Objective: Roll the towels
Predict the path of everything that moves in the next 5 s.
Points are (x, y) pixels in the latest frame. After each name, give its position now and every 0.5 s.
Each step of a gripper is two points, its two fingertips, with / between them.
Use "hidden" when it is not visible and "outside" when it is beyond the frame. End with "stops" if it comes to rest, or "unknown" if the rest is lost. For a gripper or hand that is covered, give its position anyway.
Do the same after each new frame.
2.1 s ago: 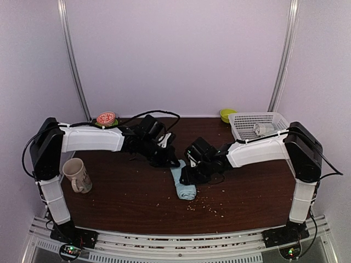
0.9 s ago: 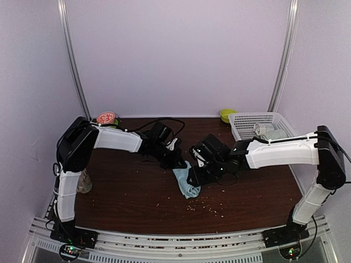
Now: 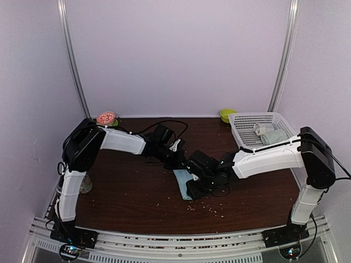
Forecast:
light blue towel: (186, 181) (188, 181) (188, 181) (188, 182) (188, 182) (188, 182) (186, 182) (196, 167) (225, 141) (252, 121) (250, 129)
robot's left gripper: (189, 168)/(189, 168) (189, 167)/(189, 167) (189, 168)/(189, 168) (189, 168)/(189, 168) (189, 168)/(189, 168) (189, 168)/(189, 168) (189, 168)/(189, 168) (178, 160)/(181, 158) (164, 140)/(169, 138) (163, 151)/(168, 150) (164, 156)/(169, 155)
robot's right gripper: (188, 195)/(197, 192) (183, 176)/(189, 175) (186, 191)/(193, 190) (189, 182)/(201, 179) (185, 176)/(201, 177) (180, 180)/(196, 181) (183, 184)/(187, 184) (190, 180)/(193, 180) (233, 122)/(235, 123) (255, 119)/(257, 121) (252, 127)/(253, 129)

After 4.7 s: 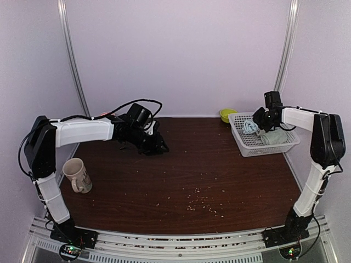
light blue towel: (252, 123) (247, 136) (243, 139) (239, 135) (235, 126) (232, 126) (232, 126) (231, 134) (232, 137) stops
white plastic basket: (263, 134) (262, 134) (256, 139) (252, 141) stops
pale green rolled towel: (274, 137) (274, 138) (268, 142) (264, 145) stops
white rolled towel: (264, 129) hidden hidden hidden (253, 136) (253, 136) (253, 136) hidden hidden hidden hidden
robot's left gripper: (163, 153)/(168, 151) (165, 157)/(169, 155) (166, 157)/(171, 155) (166, 161)/(171, 159) (167, 164)/(172, 162) (167, 165)/(172, 163) (168, 165)/(172, 163) (168, 167)/(172, 165) stops
robot's right gripper: (255, 121)/(257, 123) (247, 136)/(249, 138) (237, 145)/(239, 147) (242, 130)/(244, 132) (236, 128)/(237, 130) (234, 119)/(235, 121) (233, 125)/(235, 127) (233, 134)/(235, 136) (229, 133)/(235, 141) (227, 134)/(235, 144) (230, 136)/(232, 139)

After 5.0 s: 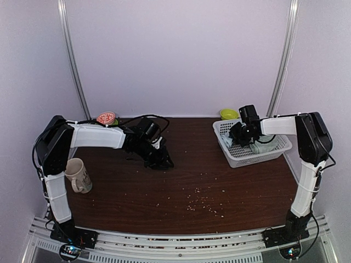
robot's left gripper: (169, 168)/(173, 166) (169, 169)/(174, 167) (169, 169)/(174, 167) (169, 170)/(174, 169) (169, 170)/(174, 169) (170, 169)/(175, 167) (171, 168)/(175, 167) (171, 171)/(175, 169) (171, 170)/(176, 169) (167, 165)/(172, 164) (141, 139)/(147, 140)
robot's right gripper: (230, 137)/(231, 139) (234, 135)/(235, 137) (235, 131)/(235, 133) (230, 134)/(232, 142) (229, 133)/(236, 146) (232, 126)/(240, 135) (238, 118)/(240, 121) (240, 132)/(242, 134) (236, 128)/(243, 136) (249, 96)/(258, 106) (265, 125)/(280, 133)

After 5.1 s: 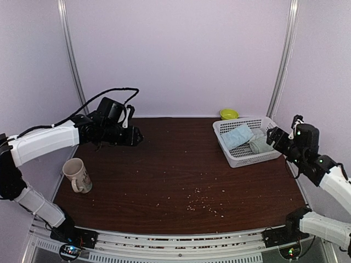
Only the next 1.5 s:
robot's left gripper: (132, 138)/(142, 138) (104, 129)/(118, 126) (109, 139)/(121, 137) (108, 132)/(122, 130)
robot's right gripper: (268, 130)/(284, 141) (262, 120)/(277, 132) (243, 109)/(248, 115) (245, 99)/(261, 110)

